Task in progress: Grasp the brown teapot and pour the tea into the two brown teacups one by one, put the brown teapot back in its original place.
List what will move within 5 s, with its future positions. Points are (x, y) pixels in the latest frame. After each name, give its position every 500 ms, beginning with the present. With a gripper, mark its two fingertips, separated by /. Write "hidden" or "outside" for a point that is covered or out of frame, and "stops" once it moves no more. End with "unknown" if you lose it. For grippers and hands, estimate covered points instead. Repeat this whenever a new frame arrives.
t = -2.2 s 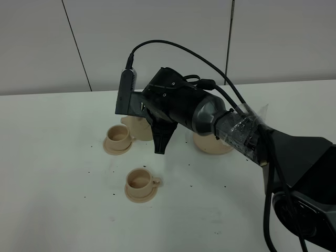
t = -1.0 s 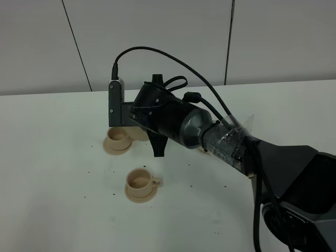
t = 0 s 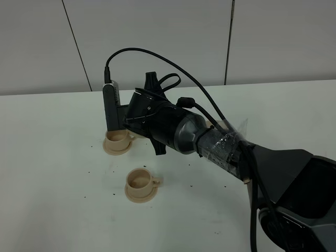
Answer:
brown teapot: (140, 121) (139, 118) (139, 116) (138, 115) (138, 115) (138, 115) (137, 115) (137, 114) (136, 113) stops
black robot gripper: (162, 121)/(161, 115) (161, 118)/(159, 112) (160, 115)/(159, 110) (159, 113)/(157, 107) (159, 112)/(157, 107) (158, 112)/(156, 107) (158, 111)/(155, 106) (157, 110)/(155, 105) (156, 108)/(153, 103) stops

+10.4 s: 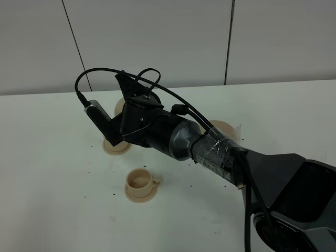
brown teapot: (131, 112) (131, 112) (131, 112) (131, 113) (133, 113) (134, 112) (135, 111) (138, 129) (137, 136) (138, 139) (155, 147)
black robot gripper: (149, 103)/(145, 99) (149, 103)/(145, 99) (149, 103)/(145, 99) (150, 105)/(147, 100) (152, 109)/(150, 104) (153, 113)/(153, 108) (153, 118)/(155, 112) (154, 138)/(157, 133) (153, 145)/(156, 140) (154, 147)/(158, 143) (171, 155)/(175, 151)

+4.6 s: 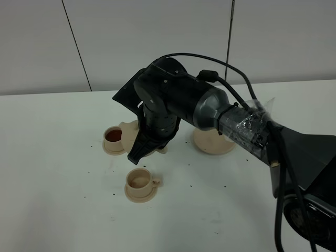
brown teapot: (139, 139) (157, 148) (175, 156) (188, 164) (177, 166) (168, 167) (165, 165) (163, 164) (162, 164) (160, 161) (158, 161)
black robot gripper: (154, 148)/(158, 143) (173, 157)/(177, 152) (192, 166)/(196, 160) (206, 173)/(209, 167) (197, 173)/(200, 167) (190, 170)/(191, 163) (186, 168)/(186, 161) (184, 166)/(183, 160) (183, 165)/(181, 159) (180, 160)/(178, 155) (179, 159)/(176, 153)

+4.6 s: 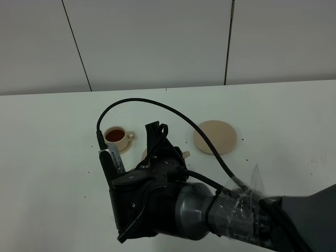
brown teapot: (160, 161) (158, 161) (155, 161) (153, 160) (153, 160) (153, 158) (152, 155) (152, 154) stops
black robot gripper: (180, 160)/(177, 154) (179, 159)/(175, 153) (175, 159)/(172, 153) (173, 156)/(169, 150) (173, 155)/(168, 150) (172, 152)/(167, 147) (170, 149)/(166, 144) (170, 147)/(165, 143) (170, 146)/(165, 141) stops

